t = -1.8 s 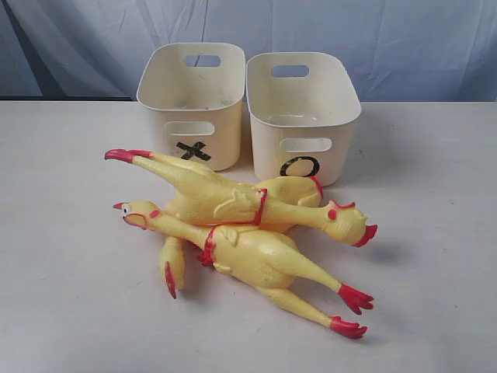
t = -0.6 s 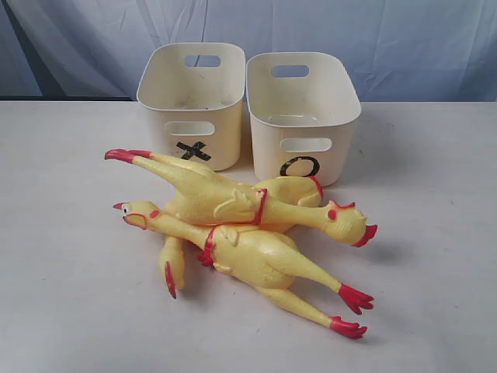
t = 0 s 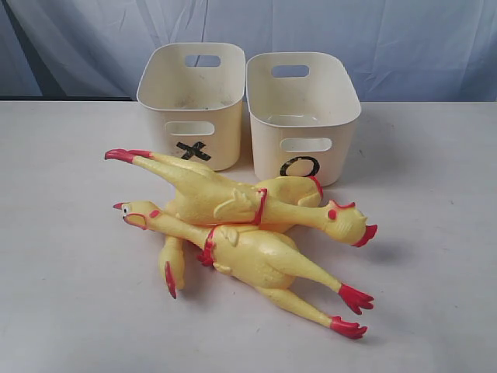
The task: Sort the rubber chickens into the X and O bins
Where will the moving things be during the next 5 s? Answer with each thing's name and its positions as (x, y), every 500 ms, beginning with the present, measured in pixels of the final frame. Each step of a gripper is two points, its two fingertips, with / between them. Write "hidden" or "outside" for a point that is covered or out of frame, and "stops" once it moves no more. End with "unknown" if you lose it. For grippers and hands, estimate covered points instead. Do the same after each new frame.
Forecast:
robot's right gripper: outside outside outside outside outside outside outside (372, 182)/(372, 182) (319, 205)/(319, 205) (295, 234)/(303, 191) (290, 235)/(296, 201)

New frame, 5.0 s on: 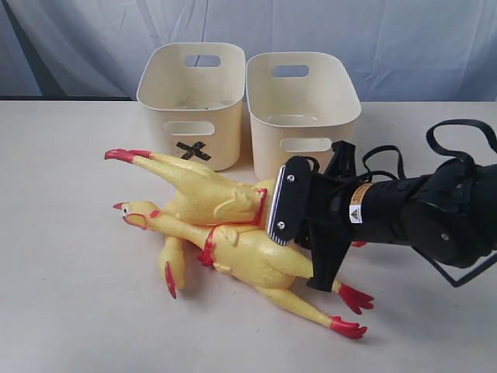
yellow rubber chicken: (235, 200) (234, 200) (232, 200) (232, 200) (238, 175) (251, 112) (264, 49) (273, 6) (340, 10) (335, 49) (318, 82)
robot's right gripper: (290, 235)/(296, 201) (284, 235)/(290, 203) (285, 230)/(290, 198) (288, 239)/(292, 210) (289, 232)/(291, 217) (297, 201)/(302, 185) (292, 114)/(306, 102) (262, 40)/(279, 32) (364, 74)/(380, 67) (347, 84)/(362, 80) (317, 119)/(331, 117)

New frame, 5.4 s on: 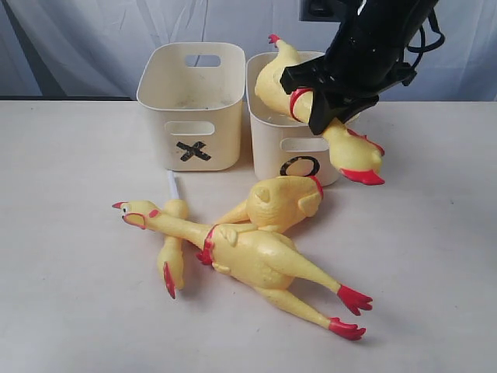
yellow rubber chicken: (307, 105) (300, 109) (297, 104) (296, 106) (291, 115) (290, 116) (289, 119) (288, 121) stops
robot's right gripper: (314, 131)/(327, 130) (302, 135)/(315, 134) (298, 128)/(311, 127) (298, 127)/(311, 127) (284, 118)/(312, 118) (266, 113)/(308, 118) (261, 75)/(306, 81) (247, 12)/(296, 21) (156, 143)/(200, 117) (143, 227)/(174, 191) (152, 245)/(174, 207)

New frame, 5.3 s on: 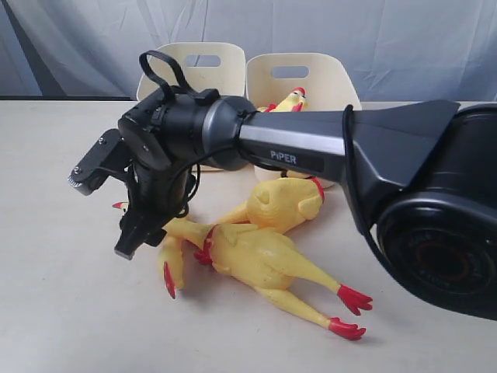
yellow rubber chicken: (249, 260) (248, 260) (244, 249) (204, 208) (238, 203) (339, 181) (441, 128) (436, 74) (399, 27) (362, 5) (349, 21)
detached rubber chicken head and neck: (172, 245) (172, 246) (139, 250) (162, 256) stops
robot's right gripper: (148, 247)/(170, 210) (158, 241)/(168, 226) (150, 211)/(161, 197) (97, 136)/(115, 124) (112, 104)/(133, 92) (265, 41)/(288, 28) outside outside outside outside outside

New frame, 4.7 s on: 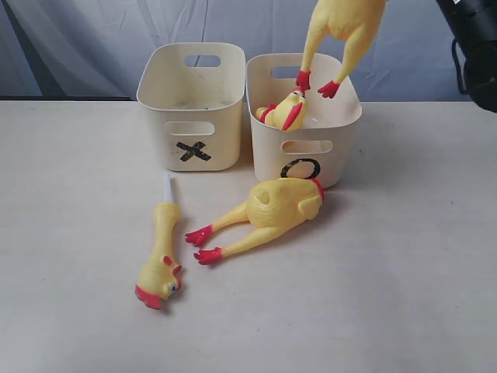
yellow rubber chicken: (348, 4) (351, 32) (342, 49) (331, 63) (323, 76) (322, 78) (322, 79) (321, 83) stops
robot's right gripper: outside outside outside outside outside (296, 0)/outside (291, 14)/(321, 6) (290, 16)/(331, 9) outside outside (427, 5)/(428, 4)

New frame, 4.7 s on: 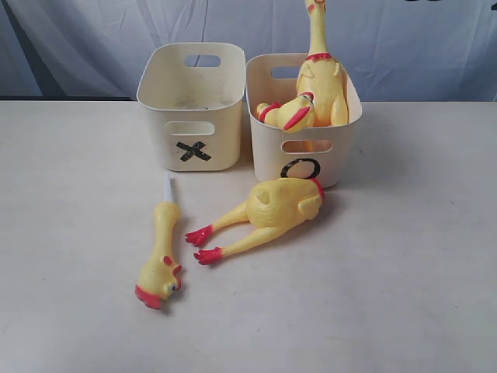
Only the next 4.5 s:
robot's left gripper: outside outside outside outside outside outside outside (4, 94)/(5, 94) (40, 115)/(40, 115) outside
robot's right gripper: outside (443, 22)/(444, 22) (487, 111)/(488, 111) outside outside stops

